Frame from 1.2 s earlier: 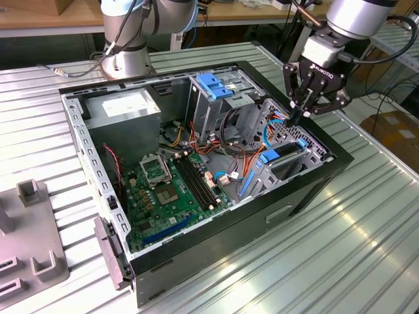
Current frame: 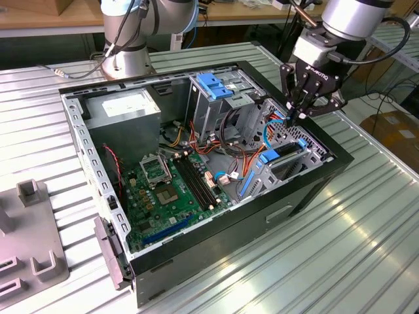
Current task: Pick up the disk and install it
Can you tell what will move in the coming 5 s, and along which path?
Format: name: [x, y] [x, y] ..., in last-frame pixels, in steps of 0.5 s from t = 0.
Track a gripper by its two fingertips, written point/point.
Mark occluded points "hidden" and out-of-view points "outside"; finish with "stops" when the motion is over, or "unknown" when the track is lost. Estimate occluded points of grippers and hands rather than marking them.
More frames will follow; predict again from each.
gripper: [291, 119]/[295, 122] [292, 120]/[295, 123] [293, 122]/[295, 125] [295, 125]/[298, 127] [295, 127]/[298, 129] [297, 129]/[300, 132] [298, 132]/[301, 135] [297, 134]/[300, 137] stops

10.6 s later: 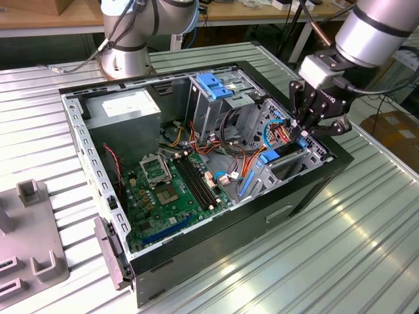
gripper: [295, 139]/[296, 140] [301, 126]/[302, 127] [297, 119]/[297, 120] [295, 116]/[295, 117] [292, 116]/[292, 116] [291, 115]/[292, 115] [287, 112]/[293, 116] [289, 114]/[295, 118] [288, 114]/[294, 118] [286, 114]/[294, 119] [284, 114]/[292, 120]

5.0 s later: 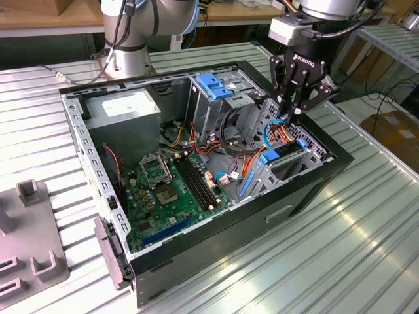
gripper: [284, 114]/[292, 120] [286, 116]/[291, 120] [292, 121]/[293, 121] [291, 120]/[294, 122] [289, 118]/[293, 120] [288, 117]/[291, 119] [285, 116]/[291, 120] [288, 121]/[290, 122] stops

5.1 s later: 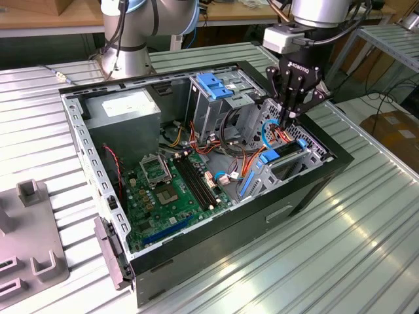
gripper: [285, 122]/[287, 124] [285, 125]/[287, 126] [289, 133]/[291, 135] [290, 137]/[293, 138] [290, 137]/[292, 139] stops

